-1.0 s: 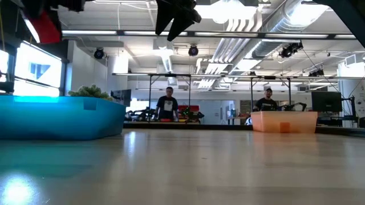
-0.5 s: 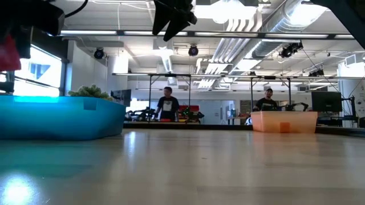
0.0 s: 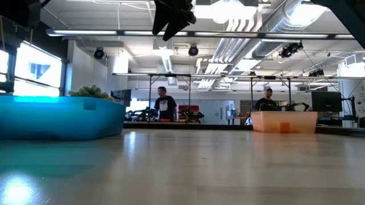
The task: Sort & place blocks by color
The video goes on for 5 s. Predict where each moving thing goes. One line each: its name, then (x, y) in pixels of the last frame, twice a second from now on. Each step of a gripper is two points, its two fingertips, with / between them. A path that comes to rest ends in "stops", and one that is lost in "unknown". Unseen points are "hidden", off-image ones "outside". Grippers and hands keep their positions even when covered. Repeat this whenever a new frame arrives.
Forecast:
robot's left gripper: outside outside outside outside outside outside (67, 5)/outside (74, 16)/(62, 0) (82, 37)/(72, 24) (93, 45)/(85, 33) (96, 49)/(90, 38)
robot's right gripper: (155, 34)/(164, 40) (156, 35)/(164, 40) (156, 35)/(163, 40) (157, 36)/(165, 41) (157, 36)/(165, 41) (155, 32)/(162, 40) (151, 25)/(160, 37) (140, 10)/(151, 25) (146, 13)/(155, 28) (177, 12)/(183, 21) (214, 5)/(217, 10)

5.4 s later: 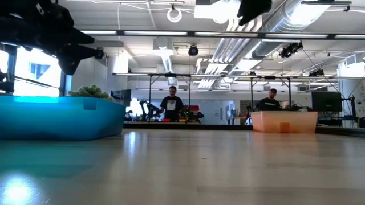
robot's left gripper: (99, 52)/(94, 42) (101, 54)/(98, 45) (101, 55)/(99, 46) (99, 67)/(98, 62) (99, 68)/(99, 63) (97, 48)/(97, 40) (98, 51)/(97, 44) (98, 57)/(96, 52) stops
robot's right gripper: (235, 17)/(237, 25) (258, 26)/(260, 36) (276, 44)/(278, 55) (277, 53)/(279, 65) (280, 73)/(280, 85) (277, 81)/(277, 94) stops

